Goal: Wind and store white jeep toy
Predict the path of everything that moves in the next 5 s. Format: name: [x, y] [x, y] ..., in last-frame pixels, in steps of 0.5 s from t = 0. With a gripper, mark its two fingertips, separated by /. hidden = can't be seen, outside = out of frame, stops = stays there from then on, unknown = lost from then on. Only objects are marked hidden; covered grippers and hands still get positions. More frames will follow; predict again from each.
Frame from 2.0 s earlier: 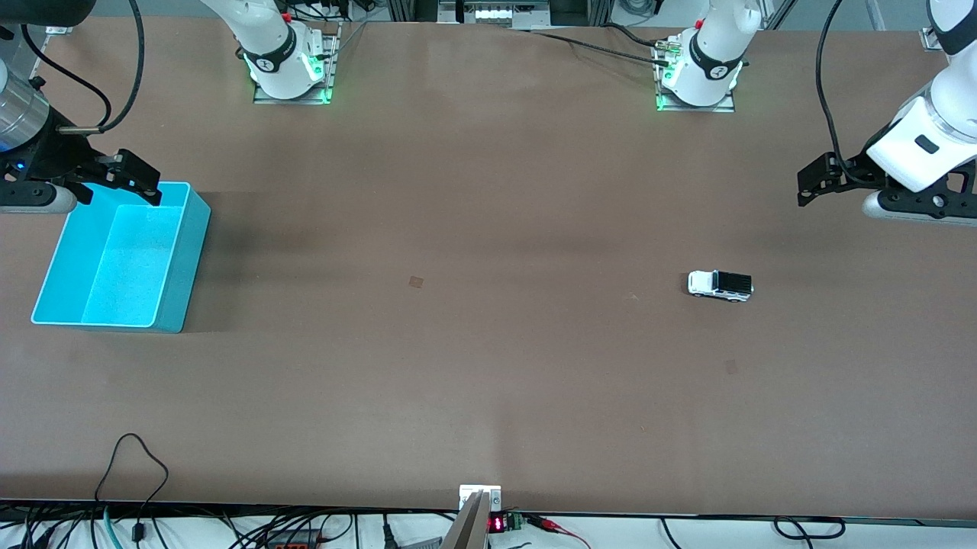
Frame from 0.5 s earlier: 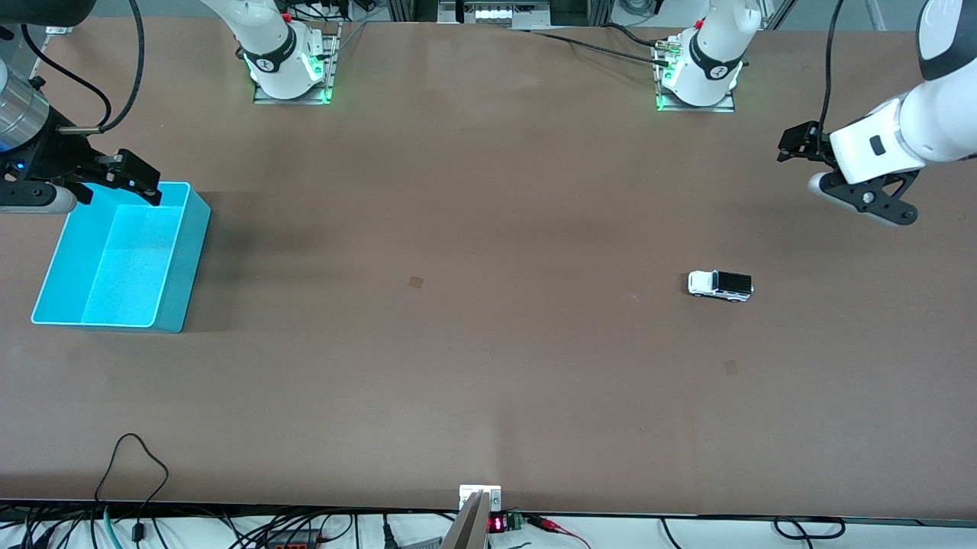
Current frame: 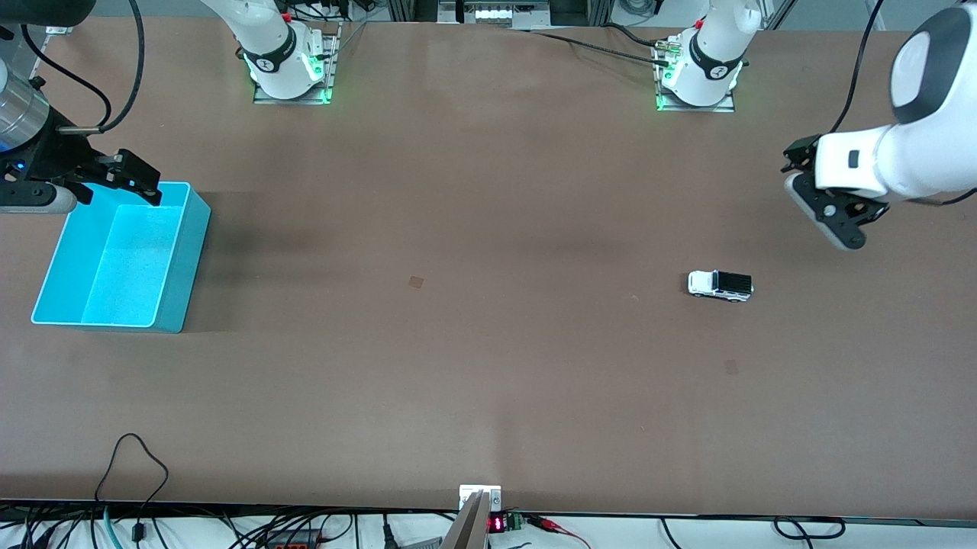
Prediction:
white jeep toy: [721, 285] [721, 285] [721, 285] [721, 285] [723, 285] [732, 285] [770, 284] [797, 284] [805, 284] [793, 284] [747, 282]
robot's left gripper: [787, 170]/[823, 210] [764, 225]/[784, 267] [741, 255]/[748, 295] [733, 263]/[737, 300] [728, 276]/[730, 296] [734, 276]/[737, 296] [776, 273]/[780, 294] [805, 275]/[809, 295] [814, 274]/[818, 295] [820, 264]/[823, 303] [827, 260]/[833, 304]

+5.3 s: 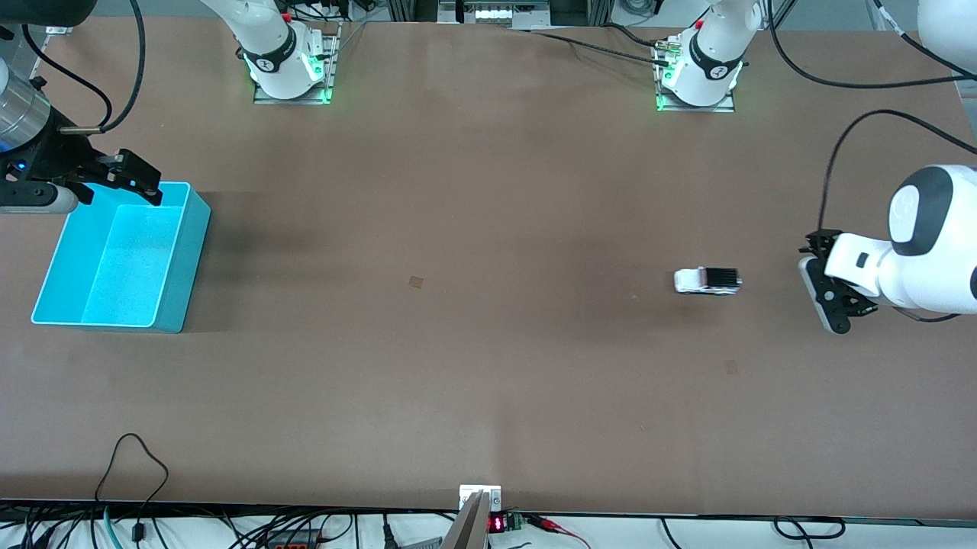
white jeep toy: [708, 281] [626, 278] [537, 275] [451, 273] [376, 271] [328, 269] [314, 268] stops
robot's left gripper: [805, 250]/[823, 293] [776, 235]/[819, 267] [780, 231]/[841, 245] [830, 213]/[893, 215] [824, 203]/[887, 210] [824, 202]/[886, 211] [817, 201]/[880, 211] stops
robot's right gripper: [93, 199]/[156, 200] [94, 199]/[156, 200] [94, 199]/[156, 200] [94, 199]/[156, 200] [94, 199]/[156, 200] [96, 199]/[158, 200] [104, 199]/[164, 199] [135, 218]/[192, 216] [195, 253]/[240, 230] [253, 280]/[281, 243] [301, 277]/[317, 240]

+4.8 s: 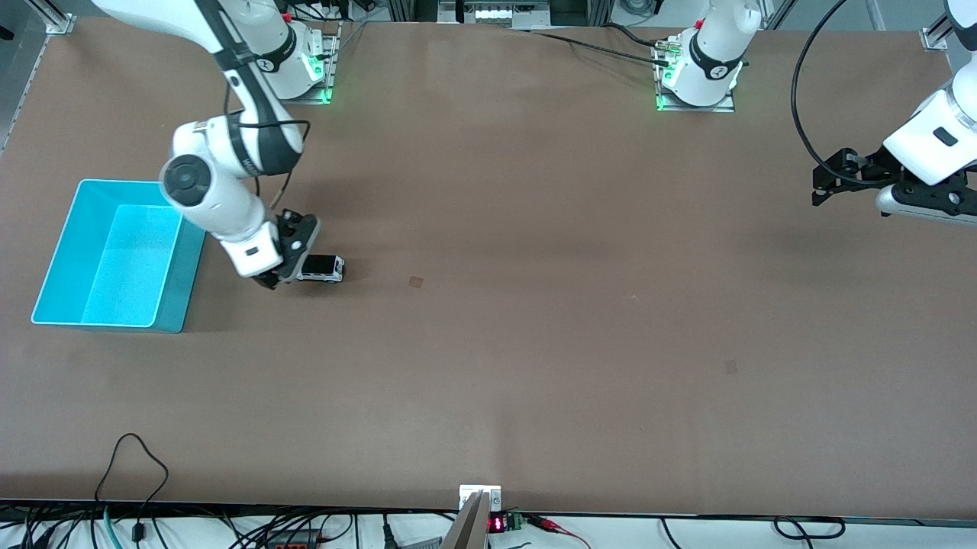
white jeep toy: [314, 268] [314, 268] [314, 268] [308, 271] [254, 278] [198, 274] [148, 259] [148, 250] [148, 240] stops
robot's right gripper: [286, 280]/[305, 242] [314, 284]/[326, 248] [319, 285]/[326, 256] [312, 284]/[319, 264] [246, 290]/[261, 271] [187, 281]/[209, 268] [134, 266]/[159, 260] [114, 254]/[139, 252] [134, 248]/[157, 247] [135, 246]/[157, 245] [116, 248]/[158, 247]

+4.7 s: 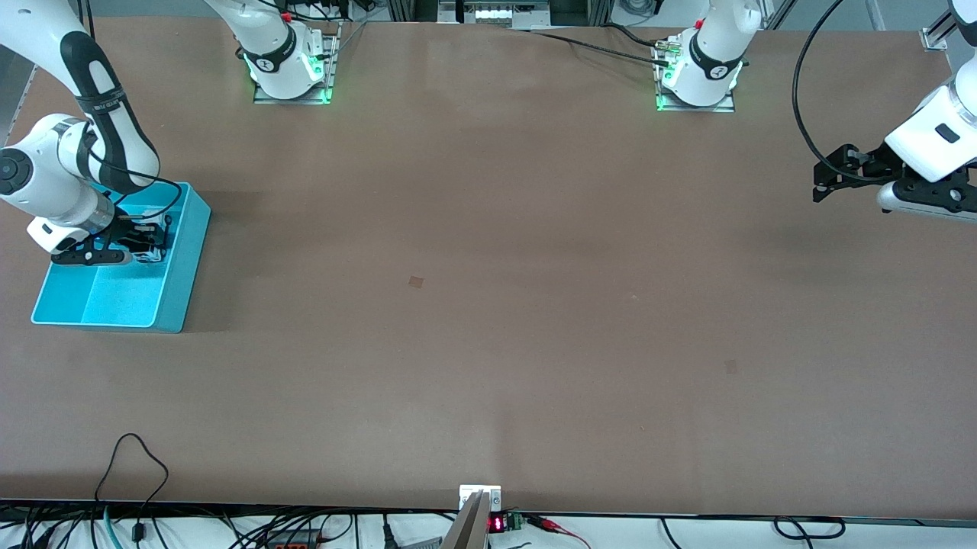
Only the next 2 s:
robot's right gripper: [133, 245]/[158, 245] [105, 248]/[150, 245] [88, 249]/[140, 241] [92, 242]/[146, 237] [99, 212]/[158, 213]

